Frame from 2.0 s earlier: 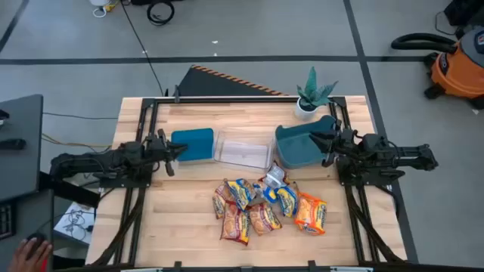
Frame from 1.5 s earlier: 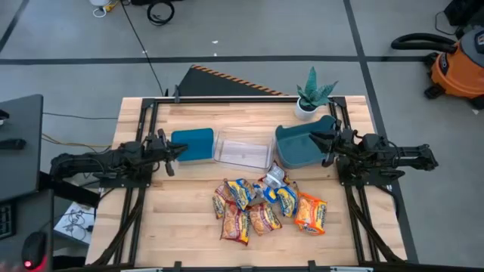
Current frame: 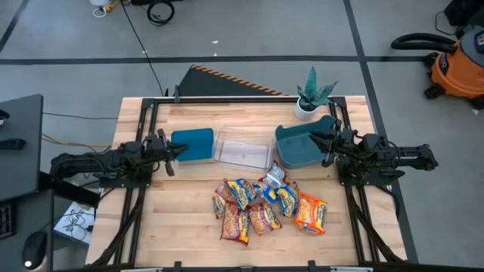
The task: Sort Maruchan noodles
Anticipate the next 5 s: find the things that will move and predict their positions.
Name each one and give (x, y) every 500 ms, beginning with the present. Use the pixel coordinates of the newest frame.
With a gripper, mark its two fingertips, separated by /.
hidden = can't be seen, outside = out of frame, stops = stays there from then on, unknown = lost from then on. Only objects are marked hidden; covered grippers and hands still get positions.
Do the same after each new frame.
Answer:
robot's left gripper: (189, 145)/(189, 146) (189, 145)/(189, 146) (189, 145)/(189, 146) (189, 145)/(189, 146) (189, 145)/(189, 146) (189, 145)/(189, 146) (187, 141)/(187, 142) (193, 149)/(193, 150) (206, 174)/(206, 178) (213, 185)/(216, 192) (215, 191)/(217, 195)

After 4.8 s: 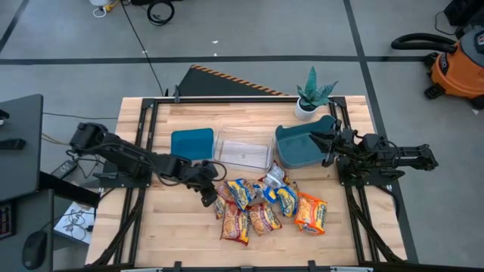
red ramen packet: (225, 199) (224, 199) (230, 185) (241, 161) (250, 143) (247, 147) (244, 150) stops
red ramen packet: (235, 223) (235, 223) (235, 223) (235, 223) (235, 223) (235, 223) (235, 223) (235, 223) (235, 223) (236, 219) (239, 199)
robot's left gripper: (215, 187)/(218, 194) (215, 194)/(216, 195) (208, 188)/(208, 188) (234, 152)/(234, 152) (249, 141)/(249, 141) (251, 139)/(251, 139) (248, 164)/(248, 169) (228, 191)/(225, 197) (223, 201)/(219, 205) (224, 206)/(220, 209) (224, 207)/(222, 209)

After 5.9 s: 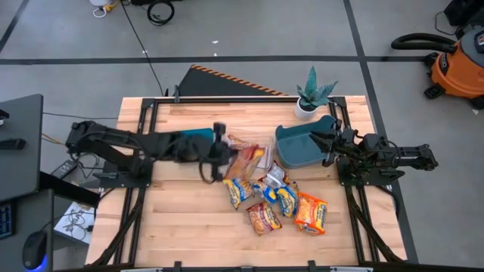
red ramen packet: (244, 163) (255, 156) (252, 150) stops
blue and yellow snack bag: (238, 191) (238, 191) (238, 191) (238, 191) (238, 191) (238, 191) (238, 191) (239, 190) (247, 182) (260, 170) (273, 156)
robot's left gripper: (243, 149)/(243, 149) (257, 140)/(257, 140) (245, 140)/(245, 141) (241, 131)/(241, 139) (245, 163)/(243, 171) (230, 178)/(228, 186) (228, 181)/(226, 189) (228, 183)/(228, 184) (230, 184)/(230, 184) (267, 157)/(267, 157) (288, 130)/(288, 130)

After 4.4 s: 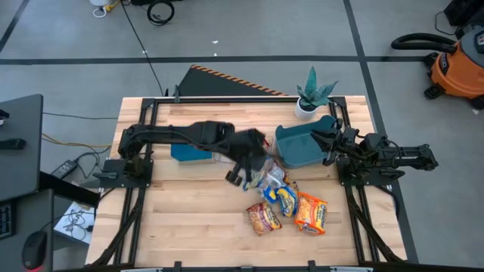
blue and yellow snack bag: (258, 172) (270, 159) (283, 145) (291, 140) (294, 147) stops
robot's left gripper: (260, 163)/(260, 163) (287, 132)/(287, 132) (290, 135)/(290, 135) (293, 129)/(293, 129) (297, 133)/(297, 136) (289, 129)/(287, 138) (277, 150)/(275, 155) (254, 156)/(254, 159) (237, 155)/(237, 158) (233, 154)/(233, 157) (232, 156)/(232, 159)
robot's right gripper: (311, 133)/(312, 130) (311, 133)/(312, 130) (311, 133)/(312, 130) (311, 133)/(312, 130) (312, 133)/(313, 130) (303, 142)/(303, 139) (286, 158)/(286, 154) (279, 180)/(279, 176) (280, 195)/(279, 187) (280, 196)/(280, 189) (283, 191)/(283, 190)

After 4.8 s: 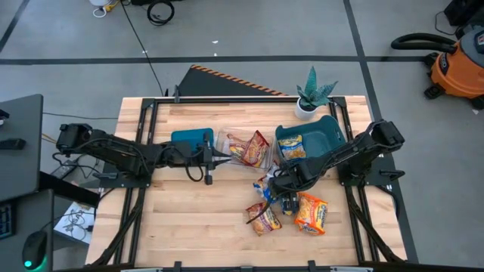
blue and yellow snack bag: (286, 199) (281, 190) (279, 175) (293, 153) (297, 145) stops
blue and yellow snack bag: (266, 192) (266, 192) (266, 192) (266, 192) (266, 192) (266, 192) (266, 192) (266, 192) (271, 181) (278, 167) (285, 152)
robot's left gripper: (232, 156)/(232, 159) (232, 156)/(232, 159) (232, 156)/(232, 159) (232, 156)/(232, 159) (232, 156)/(232, 159) (232, 165)/(232, 168) (229, 170)/(229, 173) (231, 161)/(231, 164) (230, 147)/(231, 149) (231, 155)/(231, 157) (231, 169)/(230, 172)
robot's right gripper: (282, 192)/(282, 189) (285, 184)/(285, 184) (293, 167)/(293, 166) (308, 133)/(308, 133) (298, 139)/(298, 139) (282, 144)/(283, 141) (267, 156)/(267, 146) (254, 195)/(253, 184) (253, 193)/(252, 185) (259, 184)/(259, 183) (280, 147)/(280, 147)

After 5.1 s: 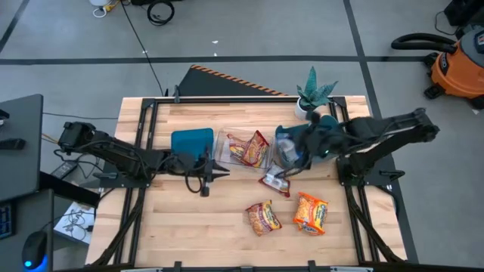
blue and yellow snack bag: (286, 150) (295, 148) (303, 147) (309, 147) stops
red ramen packet: (264, 218) (264, 218) (264, 218) (264, 218) (264, 218) (264, 218) (263, 218) (263, 218) (259, 196) (256, 169) (253, 147)
robot's left gripper: (230, 172)/(230, 175) (229, 179)/(228, 182) (230, 176)/(230, 179) (228, 179)/(228, 182) (231, 192)/(231, 198) (244, 203)/(243, 209) (248, 205)/(248, 215) (251, 205)/(251, 211) (250, 199)/(250, 199) (253, 164)/(253, 164) (240, 135)/(240, 135)
robot's right gripper: (288, 138)/(288, 138) (314, 123)/(314, 123) (301, 138)/(303, 134) (289, 146)/(291, 139) (279, 180)/(279, 173) (282, 198)/(283, 191) (282, 193)/(284, 186) (280, 187)/(282, 180) stops

